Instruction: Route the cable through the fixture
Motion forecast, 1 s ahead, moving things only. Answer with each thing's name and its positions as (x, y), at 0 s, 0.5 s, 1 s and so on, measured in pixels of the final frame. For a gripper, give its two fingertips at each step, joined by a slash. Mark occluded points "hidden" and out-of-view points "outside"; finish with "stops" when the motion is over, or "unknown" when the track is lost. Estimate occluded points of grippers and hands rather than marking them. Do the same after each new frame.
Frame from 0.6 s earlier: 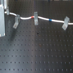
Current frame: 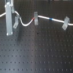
white cable: (33, 19) (32, 22) (32, 23)
robot gripper: (13, 13)/(14, 12) (16, 11)/(16, 10) (17, 13)/(17, 11)

